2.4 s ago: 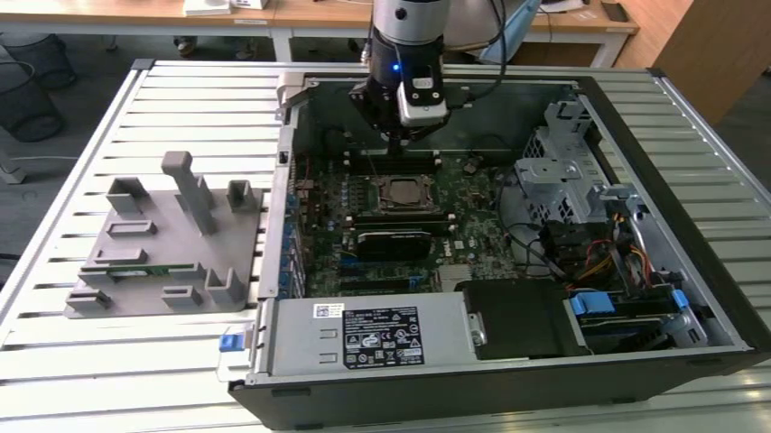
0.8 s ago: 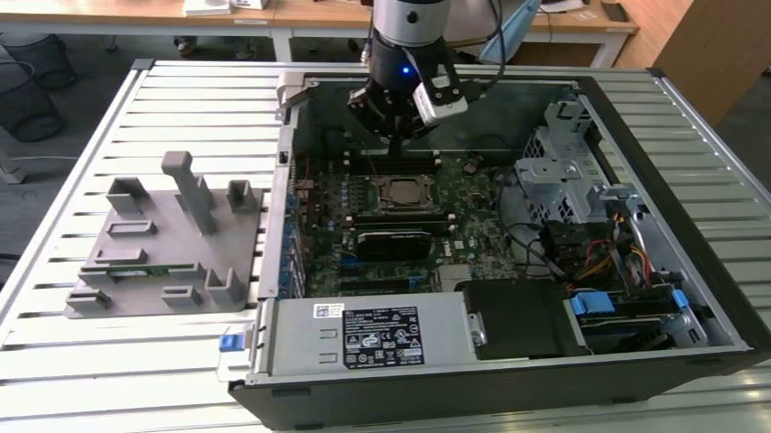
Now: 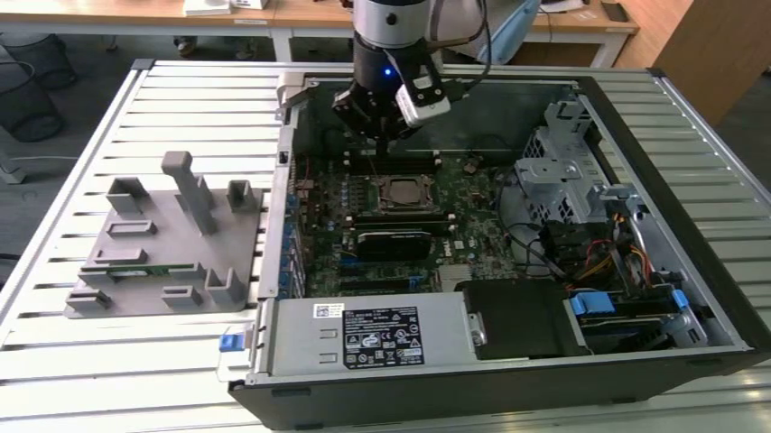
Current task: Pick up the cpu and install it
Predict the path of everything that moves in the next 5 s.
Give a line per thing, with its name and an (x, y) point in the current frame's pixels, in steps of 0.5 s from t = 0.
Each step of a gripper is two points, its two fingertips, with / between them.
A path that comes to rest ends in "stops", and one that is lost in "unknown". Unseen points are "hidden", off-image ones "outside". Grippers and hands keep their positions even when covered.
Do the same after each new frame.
gripper: (382, 161)/(382, 161) (375, 162)/(374, 162) (373, 163)/(373, 163) (367, 165)/(367, 165) (361, 165)/(361, 165) (360, 163)/(359, 163) (358, 161)/(358, 161) (357, 158)/(356, 158) (356, 156)/(356, 156) (359, 156)/(359, 156) (367, 155)/(367, 155)

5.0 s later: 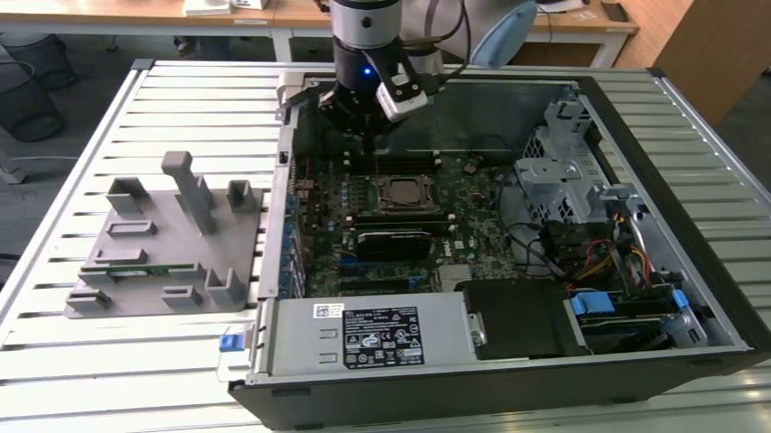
metal CPU socket lever: (376, 166) (391, 168) (398, 168) stops
gripper: (367, 155)/(367, 155) (381, 155)/(381, 155) (386, 151)/(385, 151) (387, 152)/(386, 152) (389, 155)/(388, 155) (392, 158)/(391, 158) (395, 161)/(395, 161) (397, 163)/(397, 163) stops

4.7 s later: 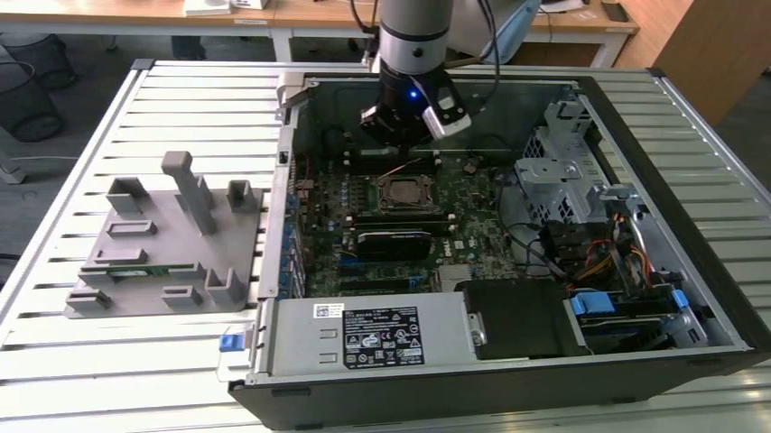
gripper: (401, 164)/(401, 164) (404, 165)/(404, 165) (406, 166)/(406, 166) (408, 167)/(408, 167) (410, 168)/(409, 168) (411, 169)/(410, 169) (411, 171)/(411, 171) stops

